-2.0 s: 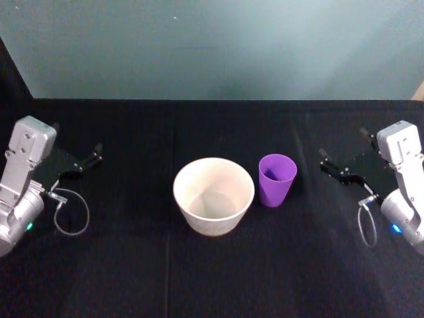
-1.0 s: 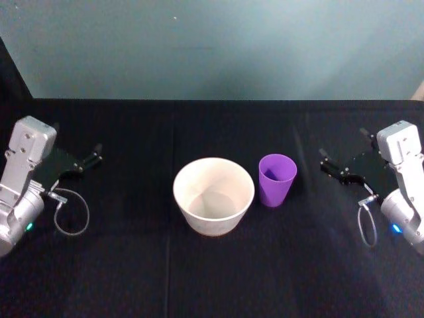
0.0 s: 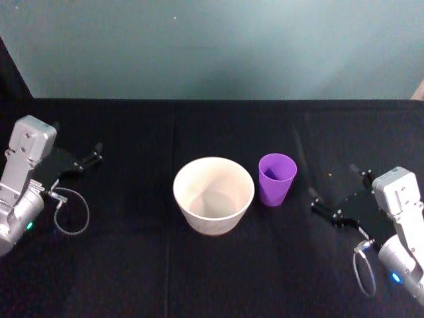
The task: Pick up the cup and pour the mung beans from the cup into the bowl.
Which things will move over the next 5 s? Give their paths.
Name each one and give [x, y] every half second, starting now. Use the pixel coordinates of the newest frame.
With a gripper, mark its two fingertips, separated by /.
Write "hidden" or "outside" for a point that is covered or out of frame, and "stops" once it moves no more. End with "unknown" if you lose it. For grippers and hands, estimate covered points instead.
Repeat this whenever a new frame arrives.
purple cup: [276, 180] [276, 180] [276, 180] [276, 180] [276, 180] [275, 180] [275, 180] [283, 166] [290, 154] [293, 150] [297, 146]
robot's right gripper: [313, 194]/[351, 171] [290, 207]/[327, 185] [274, 201]/[309, 180] [265, 193]/[299, 173] [260, 192]/[294, 172] [256, 187]/[289, 167] [255, 186]/[283, 168] [260, 178]/[285, 164] [274, 156]/[300, 140] [278, 150]/[304, 135] [277, 151]/[303, 135]

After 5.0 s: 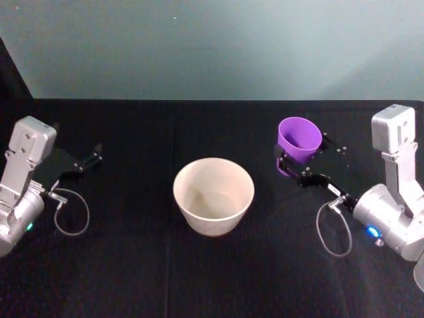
purple cup: [297, 146] [297, 146] [297, 146] [297, 146] [297, 146] [297, 146] [297, 146] [297, 146] [297, 146] [295, 146] [284, 146]
robot's right gripper: [277, 151]/[303, 135] [277, 151]/[303, 136] [277, 151]/[303, 136] [277, 151]/[303, 136] [277, 151]/[303, 136] [277, 151]/[303, 136] [277, 151]/[303, 136] [277, 151]/[303, 136] [277, 151]/[303, 136] [277, 151]/[303, 136] [267, 155]/[292, 134]

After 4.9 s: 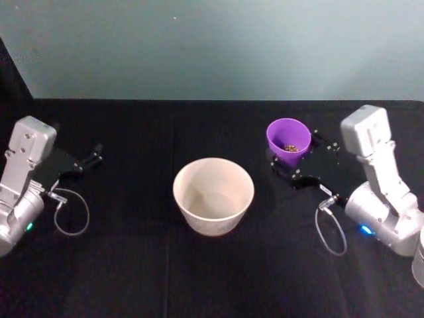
purple cup: [289, 146] [267, 147] [251, 147] [242, 152] [238, 156] [237, 158] [235, 159] stops
mung beans: [291, 153] [272, 153] [259, 152] [249, 156] [241, 161] [236, 166] [231, 169] [227, 172] [223, 176] [221, 180] [220, 185]
robot's right gripper: [270, 154]/[295, 134] [254, 159]/[276, 134] [244, 163]/[259, 133] [237, 166]/[245, 135] [234, 170]/[236, 139] [232, 172]/[231, 142] [233, 172]/[228, 144] [233, 172]/[225, 145] [232, 173]/[223, 146] stops

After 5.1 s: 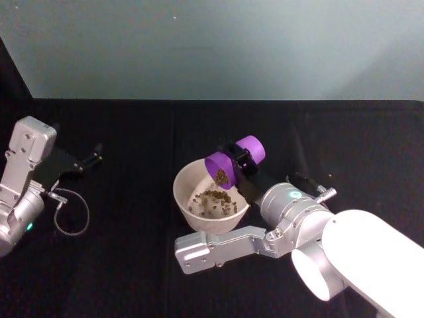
purple cup: [234, 162] [235, 161] [236, 161] [236, 161] [236, 160] [236, 160] [236, 159] [234, 159] [227, 158] [219, 157] [222, 152]
mung beans: [219, 185] [217, 190] [215, 196] [214, 198] [213, 200] [213, 202] stops
robot's right gripper: [233, 174]/[223, 148] [234, 173]/[224, 147] [236, 173]/[225, 147] [237, 171]/[226, 145] [237, 171]/[226, 145] [236, 171]/[224, 146] [237, 171]/[223, 147] [237, 170]/[221, 147] [232, 169]/[209, 153] [227, 164]/[198, 157] [226, 160]/[198, 150]

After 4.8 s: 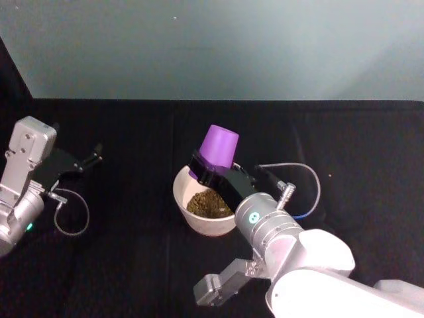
purple cup: [215, 155] [233, 148] [259, 133] [282, 123] [292, 133] [288, 154] [286, 163] [283, 167] [281, 173] [280, 176] [280, 176]
robot's right gripper: [224, 162]/[195, 155] [234, 160]/[220, 136] [246, 146]/[257, 114] [269, 131]/[296, 106] [273, 139]/[300, 122] [269, 159]/[294, 147] [268, 166]/[292, 154] [266, 171]/[289, 158] [262, 175]/[286, 162] [259, 176]/[292, 158] [279, 140]/[315, 122]

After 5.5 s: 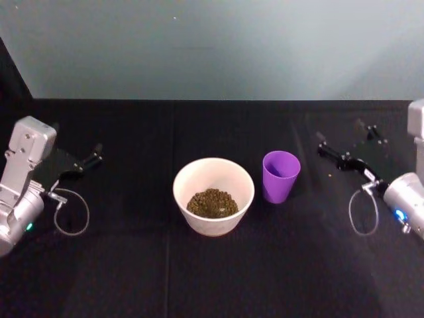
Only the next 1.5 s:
robot's right gripper: [318, 139]/[355, 126] [313, 161]/[349, 149] stops

